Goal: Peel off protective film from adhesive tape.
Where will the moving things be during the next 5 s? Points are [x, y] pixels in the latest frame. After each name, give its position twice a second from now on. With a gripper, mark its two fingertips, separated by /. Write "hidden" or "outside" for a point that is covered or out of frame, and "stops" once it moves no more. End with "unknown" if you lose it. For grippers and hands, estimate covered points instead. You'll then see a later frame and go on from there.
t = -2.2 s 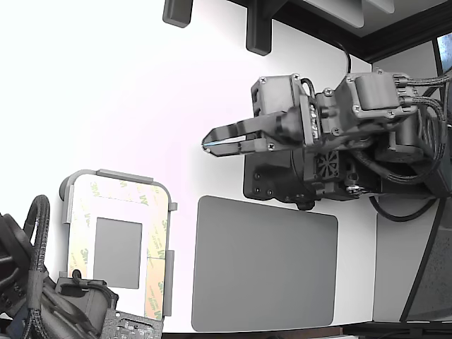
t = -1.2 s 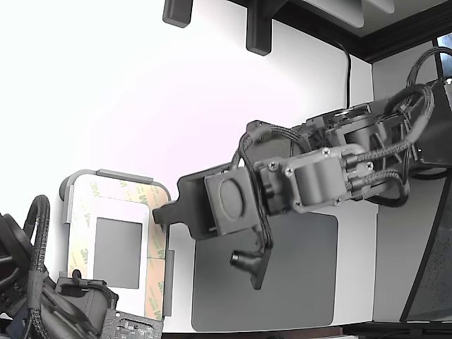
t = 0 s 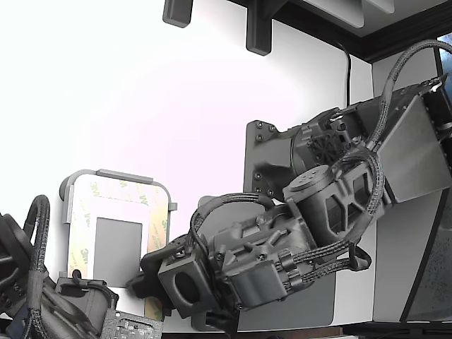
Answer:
right gripper: [127, 287]/[131, 289] [126, 295]/[131, 297] [126, 298]/[131, 299] [128, 300]/[132, 302] [127, 302]/[131, 303] stops

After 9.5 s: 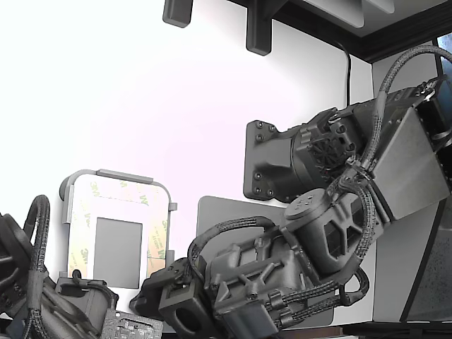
right gripper: [130, 306]/[134, 307] [127, 306]/[131, 308] [125, 306]/[130, 308] [127, 305]/[131, 307] [131, 306]/[135, 307] [133, 305]/[137, 306] [135, 306]/[138, 307] [137, 307]/[140, 308] [140, 305]/[143, 307] [138, 303]/[141, 304] [135, 299]/[139, 301]

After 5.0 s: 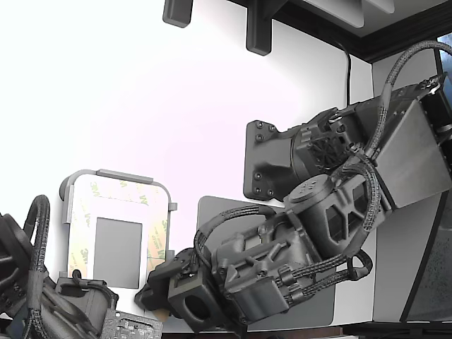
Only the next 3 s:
right gripper: [135, 299]/[139, 301] [133, 296]/[137, 297] [154, 281]/[158, 273] [178, 256]/[181, 246] [206, 177]/[208, 194] [224, 78]/[218, 113] [216, 86]/[211, 118]

